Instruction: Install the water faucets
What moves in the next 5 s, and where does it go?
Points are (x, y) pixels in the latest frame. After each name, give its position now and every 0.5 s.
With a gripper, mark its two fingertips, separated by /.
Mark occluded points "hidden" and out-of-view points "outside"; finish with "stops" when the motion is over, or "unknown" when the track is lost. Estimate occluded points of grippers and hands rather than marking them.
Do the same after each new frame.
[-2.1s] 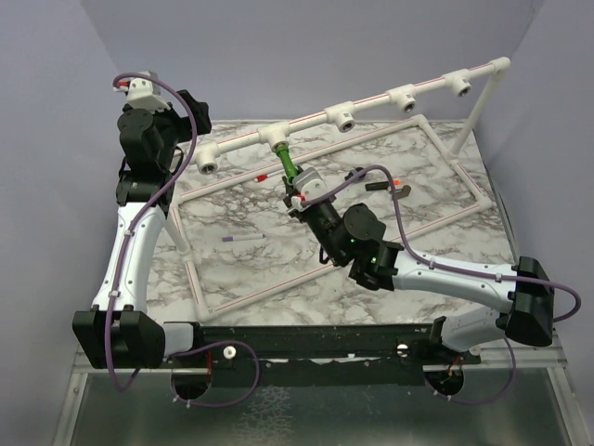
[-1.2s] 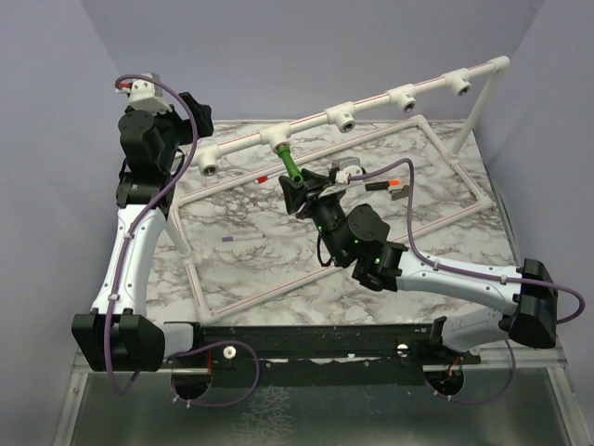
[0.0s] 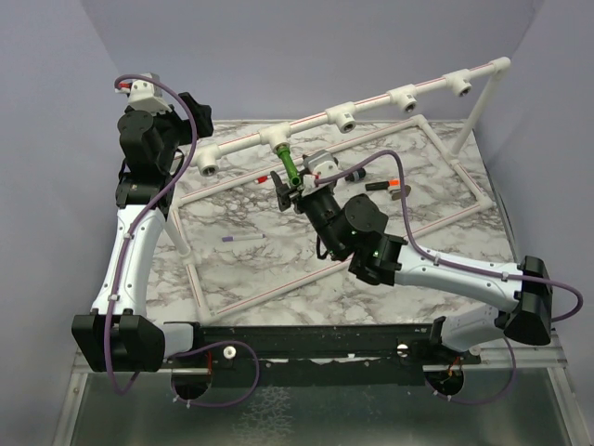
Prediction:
robot's right gripper: (272, 171)/(301, 155) (277, 172)/(296, 161) (287, 167)/(295, 162) (285, 168)/(291, 162) (282, 168)/(290, 163) (281, 167)/(290, 166) (283, 167)/(288, 170) (284, 165)/(285, 171) (284, 169)/(286, 183) (290, 175)/(296, 192) (306, 178)/(317, 189)

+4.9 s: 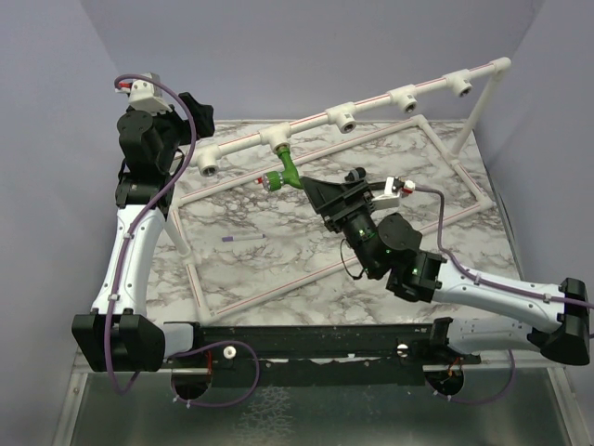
green faucet: (284, 172) (284, 172) (284, 172) (284, 172) (284, 172) (284, 172) (286, 169) (288, 166) (291, 164) (296, 168) (297, 170)
robot's right gripper: (304, 178)/(313, 191) (312, 180)/(335, 175) (305, 200)/(331, 166) (294, 202)/(303, 169) (282, 187)/(284, 162) (282, 178)/(284, 165) (283, 170)/(286, 163) (280, 169)/(288, 163) (282, 168)/(292, 166) (288, 169)/(293, 173) (290, 171)/(291, 177)

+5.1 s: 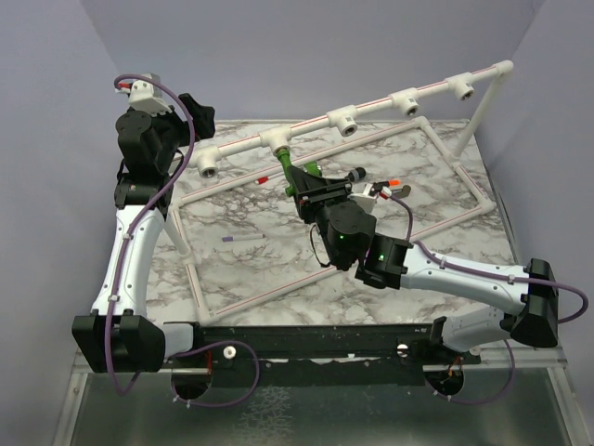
robot's right gripper: (290, 171)/(290, 177) (292, 174)/(294, 185) (298, 183)/(303, 196) (314, 188)/(326, 193) (313, 192)/(341, 175) (305, 202)/(325, 168) (293, 189)/(299, 161) (290, 181)/(292, 161) (292, 170)/(294, 162) (285, 171)/(292, 164) (278, 171)/(289, 168)

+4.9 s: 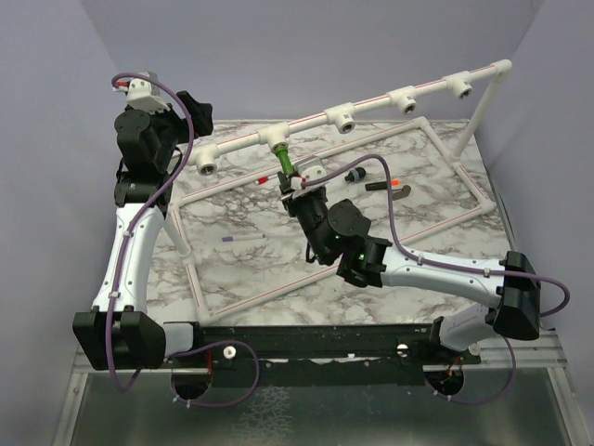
robot's right gripper: (279, 171)/(289, 167) (277, 172)/(285, 172) (278, 169)/(281, 173) (279, 168)/(279, 173) (276, 172)/(277, 183) (278, 185)/(282, 198) (303, 185)/(314, 191) (303, 194)/(330, 178) (307, 202)/(328, 170) (292, 193)/(300, 166) (281, 182)/(285, 163)

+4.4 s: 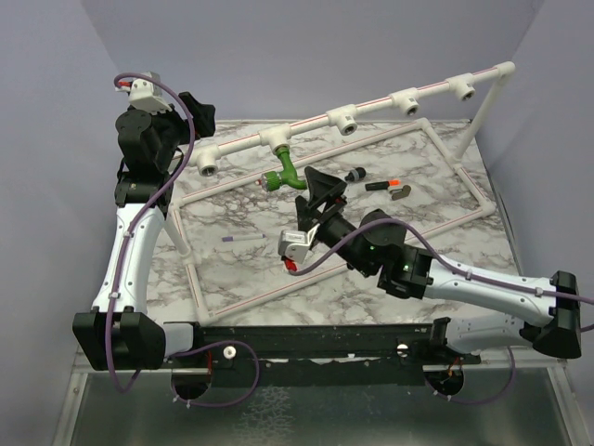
green faucet: (284, 172) (283, 171) (282, 171) (282, 170) (287, 169) (292, 169) stops
robot's right gripper: (296, 197)/(305, 168) (283, 186)/(286, 165) (279, 172)/(281, 164) (280, 168)/(287, 161) (279, 166)/(290, 161) (283, 166)/(291, 168) (285, 166)/(288, 172) (285, 166)/(284, 174) (284, 168)/(283, 179) (282, 174)/(285, 187) (288, 189)/(295, 196)

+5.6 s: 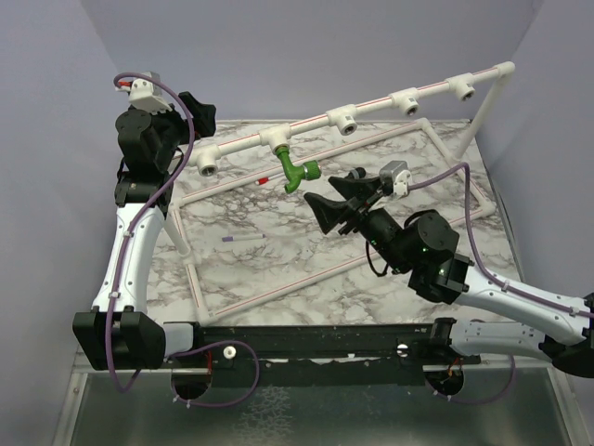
green faucet: (296, 171) (296, 171) (296, 171) (296, 171) (295, 171) (292, 171) (287, 172) (284, 173) stops
robot's right gripper: (307, 192)/(328, 177) (299, 201)/(318, 169) (287, 191)/(293, 168) (288, 175)/(292, 160) (289, 169)/(292, 163) (285, 170)/(292, 163) (280, 170)/(290, 167) (278, 169)/(284, 171) (280, 168)/(281, 174) (280, 168)/(279, 174) (278, 172)/(278, 188)

